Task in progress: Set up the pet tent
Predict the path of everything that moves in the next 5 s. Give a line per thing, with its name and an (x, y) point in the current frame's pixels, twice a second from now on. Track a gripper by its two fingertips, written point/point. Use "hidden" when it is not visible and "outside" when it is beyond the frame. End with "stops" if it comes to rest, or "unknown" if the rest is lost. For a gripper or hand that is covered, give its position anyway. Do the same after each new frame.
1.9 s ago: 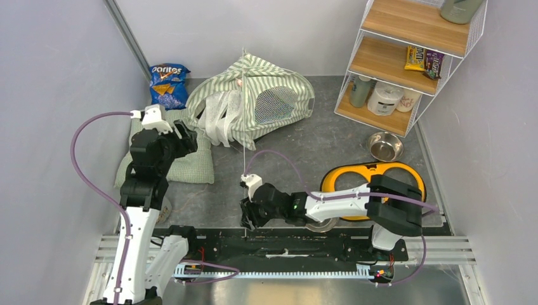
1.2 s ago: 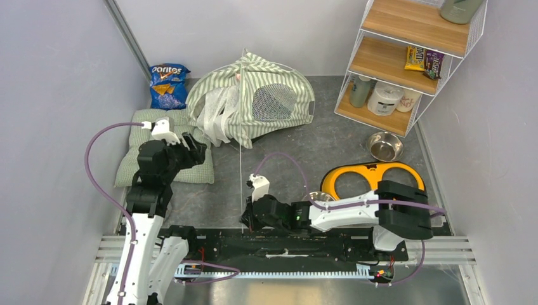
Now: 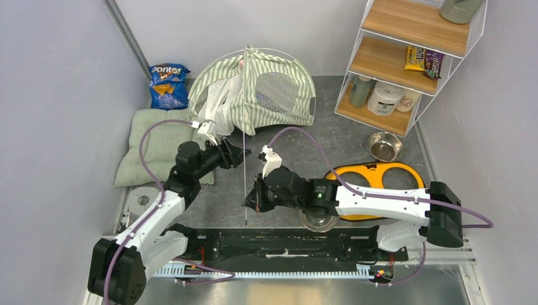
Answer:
green striped pet tent: (251, 92) (251, 89) (251, 87) (250, 88) (253, 88) (252, 87) (251, 87) (252, 86) (252, 85) (253, 82) (253, 80)
thin white tent pole: (245, 134) (248, 127) (248, 124) (244, 127) (244, 127) (243, 126) (244, 126) (244, 126) (243, 124) (240, 118) (242, 116)
robot's left gripper: (241, 149)/(249, 150) (219, 150)/(228, 147) (240, 155)/(248, 156) (246, 154)/(248, 155) (247, 153)/(247, 153) (245, 150)/(245, 150) (241, 147)/(247, 147) (222, 129)/(232, 128) (235, 137)/(245, 135) (243, 120)/(253, 120) (252, 110)/(254, 110)
robot's right gripper: (244, 202)/(244, 202) (249, 194)/(249, 194) (250, 185)/(250, 185) (246, 192)/(246, 192) (241, 194)/(247, 192) (233, 186)/(241, 183) (236, 185)/(236, 185) (238, 186)/(238, 186) (232, 181)/(232, 181) (226, 172)/(226, 172) (227, 169)/(227, 169)

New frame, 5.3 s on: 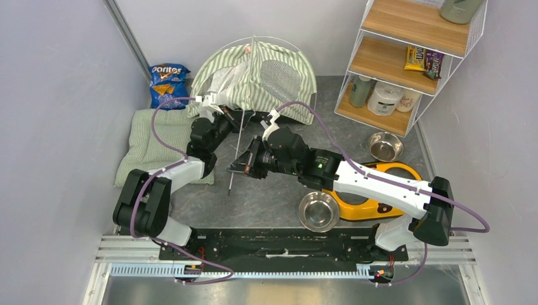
green striped pet tent: (254, 80) (251, 83) (245, 89) (242, 87) (241, 87) (244, 90) (243, 93) (243, 93) (242, 92) (236, 90) (226, 90)
thin white tent pole: (243, 115) (250, 117) (250, 107) (254, 97) (248, 95) (257, 97) (260, 99) (259, 99) (259, 98) (256, 94) (251, 90)
robot's left gripper: (252, 110)/(252, 110) (247, 120)/(247, 120) (244, 136)/(244, 136) (243, 148)/(243, 148) (241, 151)/(241, 151) (237, 150)/(237, 150) stops
robot's right gripper: (228, 168)/(228, 168) (246, 169)/(246, 169) (240, 156)/(240, 156) (232, 136)/(232, 136) (229, 137)/(229, 137) (225, 148)/(231, 147) (228, 153)/(237, 152) (229, 154)/(236, 153) (232, 152)/(232, 152) (241, 141)/(241, 141) (241, 132)/(241, 132)

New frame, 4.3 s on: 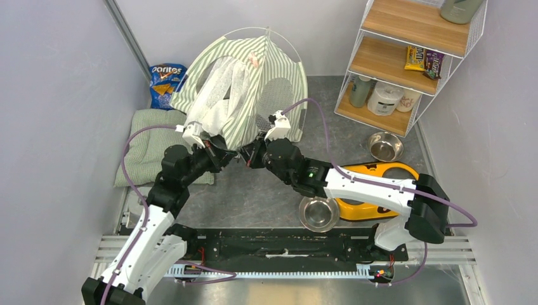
green striped pet tent: (240, 90) (230, 90) (220, 90) (214, 88) (212, 86) stops
thin white tent pole: (259, 95) (253, 92) (247, 89) (242, 85) (238, 83) stops
robot's right gripper: (240, 146)/(240, 146) (240, 134)/(240, 134) (243, 130)/(243, 130) (242, 125)/(242, 125) (239, 120)/(239, 120) (237, 117)/(237, 117) stops

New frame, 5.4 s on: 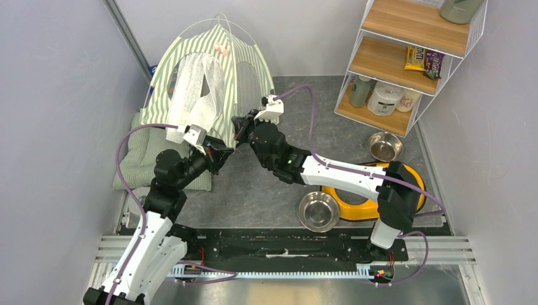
robot's right gripper: (236, 114)/(236, 114) (236, 115)/(236, 115) (237, 115)/(237, 115) (236, 115)/(236, 115) (236, 115)/(236, 115) (235, 115)/(235, 115) (233, 115)/(233, 115) (236, 116)/(236, 116) (231, 118)/(231, 118) (234, 120)/(234, 120) (230, 125)/(230, 125)

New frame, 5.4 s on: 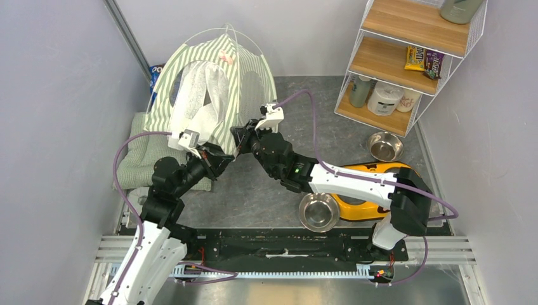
green striped pet tent: (214, 93) (215, 95) (214, 94) (213, 94) (212, 94) (212, 100) (222, 116) (249, 114) (255, 115) stops
thin white tent pole: (240, 89) (242, 92) (236, 90) (234, 90) (231, 91) (235, 95) (248, 105) (279, 105) (286, 105) stops
robot's left gripper: (233, 156)/(233, 156) (234, 159)/(234, 159) (233, 158)/(233, 158) (231, 157)/(231, 157) (232, 157)/(232, 157) (225, 159)/(229, 160) (206, 153)/(216, 154) (207, 148)/(218, 148) (211, 146)/(222, 146) (224, 170)/(233, 170) (228, 157)/(238, 157)
robot's right gripper: (233, 127)/(234, 127) (236, 126)/(236, 126) (231, 122)/(231, 122) (232, 125)/(232, 125) (227, 126)/(227, 126) (233, 136)/(233, 136) (260, 159)/(260, 159) (289, 151)/(304, 148) (291, 148)/(313, 139) (270, 159)/(287, 149) (257, 158)/(273, 151)

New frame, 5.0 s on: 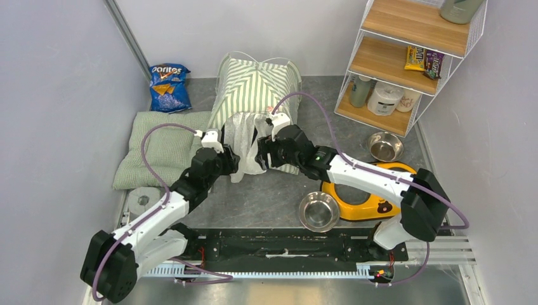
robot's left gripper: (228, 157)/(238, 156) (229, 151)/(229, 151) (210, 141)/(210, 141) (208, 130)/(208, 130) (207, 116)/(207, 116) (209, 102)/(209, 102) (215, 85)/(215, 85) (214, 80)/(214, 80) (206, 89)/(212, 92) (197, 100)/(206, 102) (167, 96)/(178, 95)
robot's right gripper: (257, 158)/(272, 151) (258, 151)/(271, 146) (263, 149)/(266, 149) (272, 143)/(272, 143) (293, 124)/(293, 124) (300, 100)/(300, 100) (288, 94)/(291, 91) (294, 98)/(305, 89) (298, 106)/(312, 97) (308, 111)/(324, 108) (309, 90)/(326, 89)

